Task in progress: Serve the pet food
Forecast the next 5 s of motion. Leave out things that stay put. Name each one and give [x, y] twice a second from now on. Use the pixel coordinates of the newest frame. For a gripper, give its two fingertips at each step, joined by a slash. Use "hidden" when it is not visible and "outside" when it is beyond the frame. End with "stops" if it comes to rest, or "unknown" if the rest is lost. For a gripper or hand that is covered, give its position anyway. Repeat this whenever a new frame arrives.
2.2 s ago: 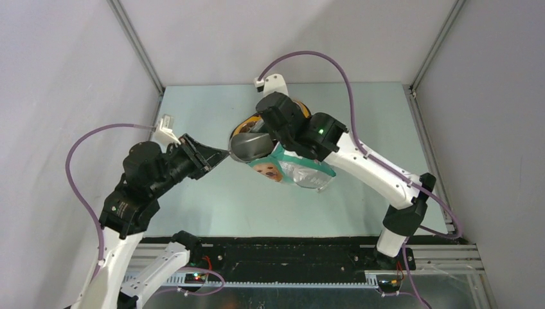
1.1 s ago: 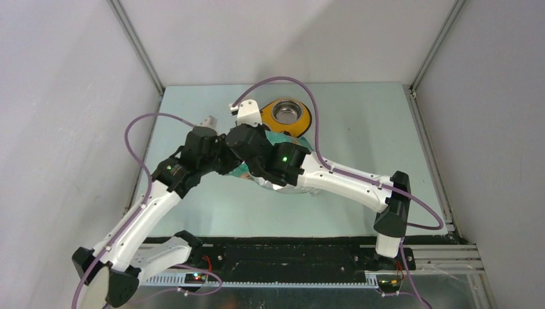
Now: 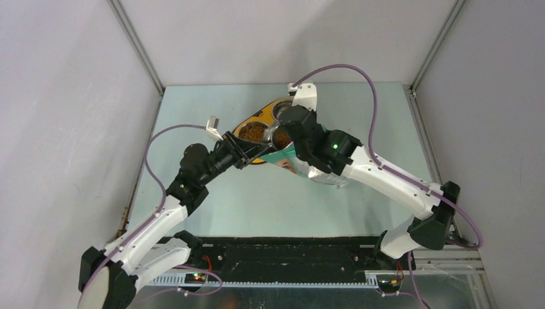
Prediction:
robot's left gripper: [266, 147]/[268, 145] [260, 151]/[260, 150] [258, 149]/[260, 147] [260, 147]/[262, 145] [257, 153]/[258, 151] [251, 154]/[252, 152] [254, 155]/[254, 153] [262, 150]/[262, 148] [258, 147]/[260, 145] [253, 148]/[255, 146] [260, 149]/[261, 147]
robot's right gripper: [298, 118]/[298, 118] [309, 118]/[309, 118] [310, 119]/[310, 119] [311, 118]/[311, 118] [307, 120]/[307, 120] [308, 121]/[308, 121] [310, 119]/[310, 119] [314, 116]/[314, 116] stops

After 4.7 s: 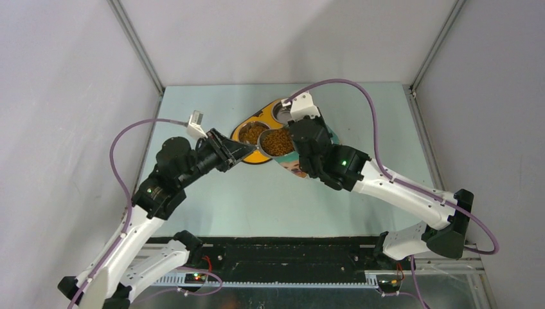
metal scoop: [272, 143] [274, 146] [269, 146] [273, 139] [279, 136] [283, 133] [280, 133] [275, 135] [269, 136] stops
robot's left gripper: [253, 148]/[255, 146] [260, 150]/[261, 148] [250, 152]/[251, 150] [256, 144]/[257, 141] [260, 142]/[261, 140] [267, 136]/[269, 134] [259, 137]/[261, 134] [252, 141]/[253, 139] [245, 144]/[246, 142] [243, 147]/[243, 145] [244, 149]/[244, 147]

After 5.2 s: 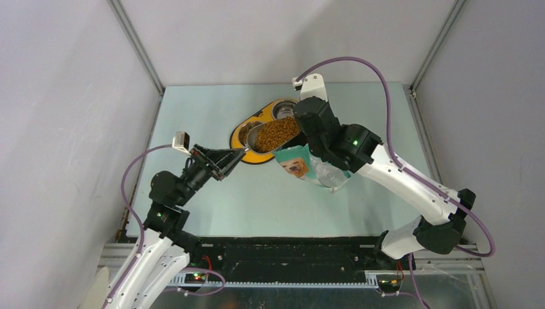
metal scoop: [267, 138] [261, 137] [254, 127] [248, 119] [238, 121] [238, 127] [240, 134] stops
teal pet food bag: [313, 157] [314, 157] [315, 157] [320, 156] [322, 153] [323, 152] [324, 151] [326, 151] [327, 151] stops
robot's left gripper: [244, 150]/[243, 148] [239, 150]/[238, 149] [233, 142]/[232, 140] [229, 134]/[229, 132] [222, 132]/[222, 129] [222, 140]/[222, 137] [226, 143]/[227, 141] [227, 147]/[228, 144] [227, 144]/[228, 141] [230, 141]/[232, 139] [232, 141]/[234, 138]
robot's right gripper: [315, 110]/[315, 110] [316, 109]/[316, 109] [319, 110]/[319, 110] [330, 109]/[330, 109] [342, 104]/[342, 104] [346, 103]/[346, 103] [348, 104]/[348, 104] [349, 104]/[349, 104] [354, 107]/[354, 107] [358, 109]/[358, 109] [362, 111]/[362, 111]

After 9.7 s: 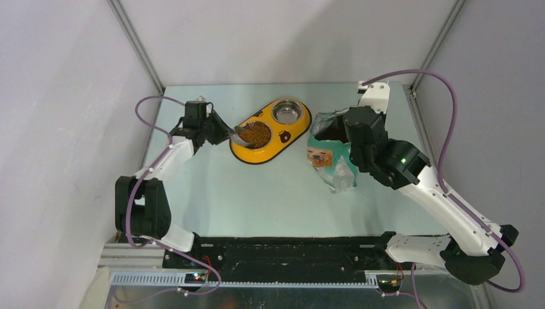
metal scoop: [242, 136] [242, 133] [243, 131] [240, 131] [240, 131] [241, 129] [241, 127] [239, 129] [235, 127] [235, 123] [234, 118]
robot's left gripper: [231, 135]/[234, 133] [233, 132]/[236, 130] [235, 130]/[238, 127] [232, 131]/[235, 128] [231, 130]/[234, 128] [234, 125]/[238, 123] [234, 126]/[238, 124] [232, 128]/[236, 126] [228, 125]/[232, 123] [227, 120]/[231, 118] [227, 115]/[231, 113]

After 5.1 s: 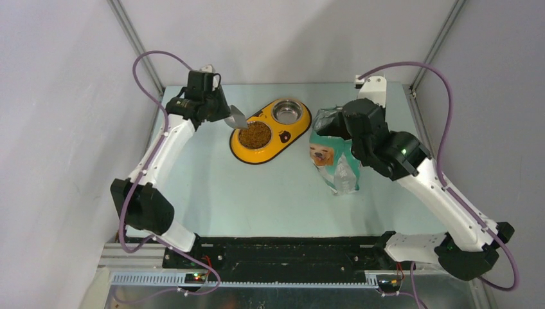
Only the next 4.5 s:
metal scoop: [234, 117] [243, 115] [253, 112] [270, 136] [286, 143] [299, 137] [299, 129] [290, 114] [284, 118] [279, 121]
teal pet food bag: [336, 150] [331, 152] [327, 153] [327, 156] [328, 157] [328, 156] [326, 154] [320, 152] stops
robot's left gripper: [226, 114]/[231, 113] [227, 114]/[231, 112] [231, 118]/[233, 118] [248, 141]/[250, 140] [264, 147]/[267, 146] [299, 137]/[304, 136] [284, 133]/[289, 133] [276, 106]/[281, 104] [272, 111]/[277, 110] [272, 121]/[277, 119]
robot's right gripper: [370, 113]/[370, 113] [362, 113]/[362, 113] [344, 117]/[344, 117] [335, 114]/[335, 114] [335, 111]/[335, 111] [341, 109]/[341, 109] [335, 117]/[335, 117] [327, 104]/[327, 104] [321, 99]/[321, 99] [318, 100]/[318, 100]

